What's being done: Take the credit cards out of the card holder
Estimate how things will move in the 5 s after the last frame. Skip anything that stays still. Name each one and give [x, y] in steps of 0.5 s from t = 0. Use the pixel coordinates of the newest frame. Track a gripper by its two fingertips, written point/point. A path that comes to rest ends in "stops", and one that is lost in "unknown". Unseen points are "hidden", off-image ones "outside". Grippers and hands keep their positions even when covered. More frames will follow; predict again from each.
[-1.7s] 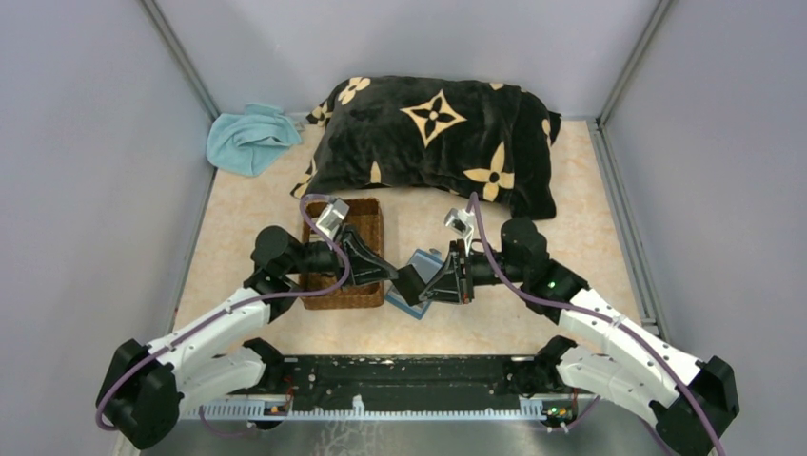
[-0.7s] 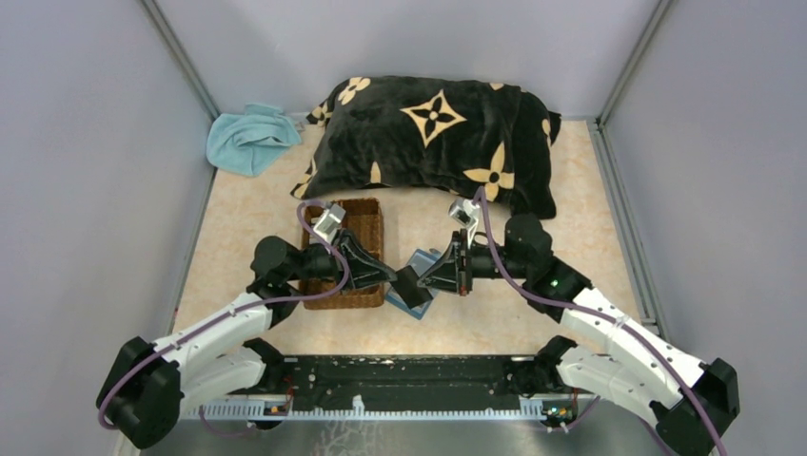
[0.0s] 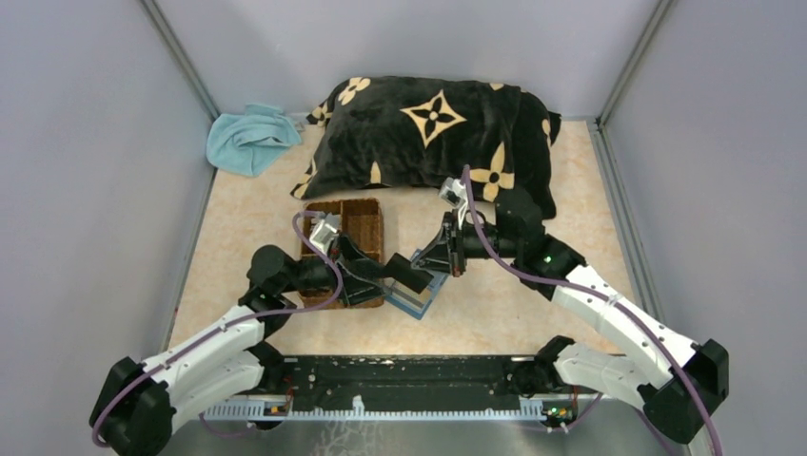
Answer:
black card: [407, 272] [372, 236] [342, 218] [328, 233] [324, 240] [324, 241] [324, 242] [324, 243] [324, 245] [318, 240] [306, 232]
wicker basket: [343, 253] [343, 253] [343, 253] [343, 253] [343, 253] [343, 253] [343, 253] [342, 253] [342, 253] [334, 248] [320, 241]
robot's left gripper: [393, 272]/[392, 288] [335, 234]/[353, 241] [311, 248]/[332, 248] [306, 252]/[329, 252] [305, 254]/[328, 253] [303, 256]/[326, 255] [305, 256]/[328, 255] [354, 263]/[355, 264] [409, 311]/[409, 311] [381, 284]/[384, 284] [366, 284]/[386, 286]
robot's right gripper: [411, 262]/[411, 262] [387, 223]/[387, 223] [329, 213]/[329, 213] [322, 227]/[322, 227] [312, 236]/[312, 236] [313, 243]/[313, 243] [320, 245]/[325, 235] [388, 204]/[388, 204] [424, 255]/[424, 255] [440, 262]/[440, 262] [421, 251]/[424, 250]

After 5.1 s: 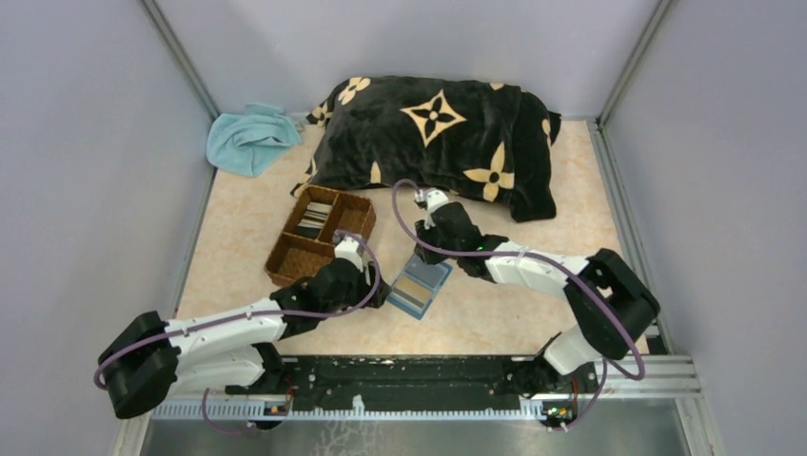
blue card holder: [419, 282] [424, 286] [429, 290] [434, 294] stops
robot's left gripper: [368, 284]/[389, 287] [397, 310]/[414, 318] [415, 314]/[431, 321] [402, 305]/[417, 309] [405, 307]/[405, 307] [424, 311]/[424, 311] stops
robot's right gripper: [415, 250]/[418, 249] [406, 255]/[410, 253] [433, 267]/[437, 266] [439, 269]/[445, 267] [429, 284]/[433, 283] [436, 292]/[436, 292] [446, 298]/[446, 298] [441, 298]/[441, 298] [438, 297]/[444, 296] [427, 296]/[439, 292] [418, 303]/[425, 300]

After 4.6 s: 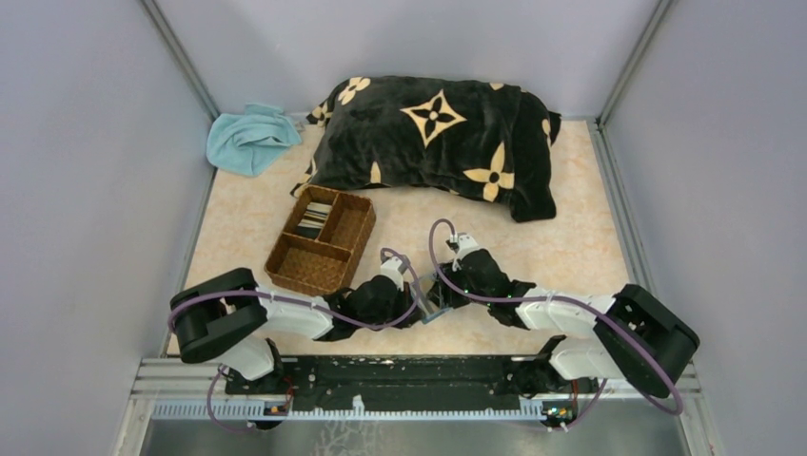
robot's left gripper: [423, 313]/[423, 313] [425, 313]/[425, 313] [406, 314]/[406, 314] [407, 309]/[407, 309] [425, 296]/[425, 296] [430, 295]/[430, 295] [432, 297]/[432, 297] [432, 297]/[432, 297] [432, 297]/[432, 297] [434, 297]/[434, 297] [425, 297]/[425, 297]
robot's right gripper: [426, 296]/[438, 292] [418, 304]/[426, 301] [447, 270]/[448, 270] [457, 273]/[458, 273] [463, 282]/[463, 282] [460, 283]/[460, 283] [454, 286]/[454, 286] [453, 285]/[453, 285] [444, 287]/[444, 287] [439, 293]/[439, 293] [437, 297]/[437, 297]

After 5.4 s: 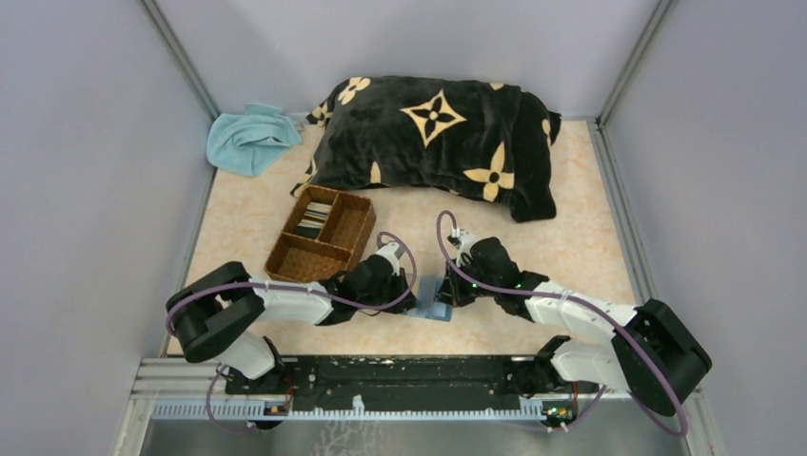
blue card holder: [426, 300] [425, 300] [424, 301] [423, 301] [422, 301] [422, 301] [422, 302] [419, 303] [413, 304] [409, 305] [406, 303]
robot's left gripper: [418, 303]/[418, 303] [417, 304]/[417, 304] [412, 306]/[412, 306] [413, 306]/[413, 306] [408, 307]/[408, 307] [408, 307]/[408, 307] [408, 307]/[408, 307] [400, 308]/[400, 308] [390, 307]/[390, 307] [384, 305]/[384, 305] [377, 303]/[377, 303]
robot's right gripper: [434, 297]/[434, 297] [428, 293]/[428, 293] [424, 296]/[424, 296] [419, 291]/[419, 291] [419, 293]/[419, 293] [414, 276]/[415, 275] [407, 273]/[408, 272] [402, 275]/[408, 273] [400, 285]/[405, 283] [405, 294]/[407, 293] [394, 325]/[396, 324]

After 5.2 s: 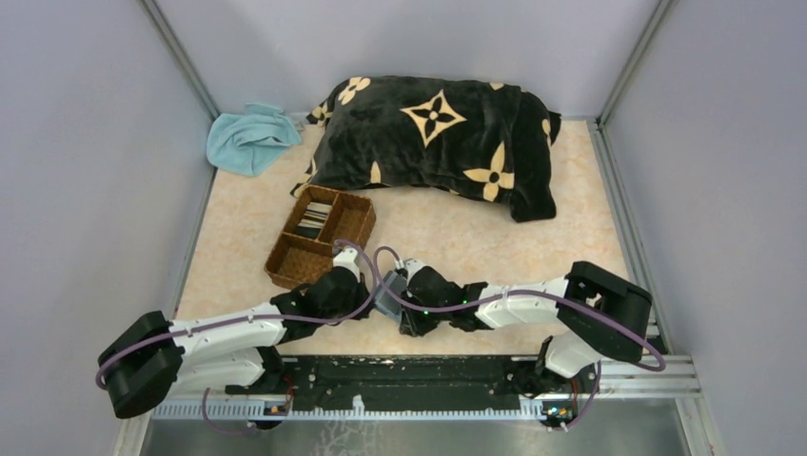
blue card holder: [405, 302] [408, 297] [412, 292] [414, 288] [415, 287] [416, 285] [417, 284] [417, 284] [415, 285] stops
robot's left gripper: [375, 301]/[375, 301] [375, 297]/[375, 297] [379, 297]/[379, 297] [387, 293]/[387, 293] stops
robot's right gripper: [401, 329]/[403, 328] [427, 303]/[428, 303] [410, 292]/[416, 290] [406, 290]/[412, 288] [408, 285]/[414, 283] [405, 288]/[412, 286] [406, 285]/[413, 284] [410, 284]/[412, 284] [412, 284]/[412, 284] [407, 286]/[407, 286] [409, 292]/[410, 291]

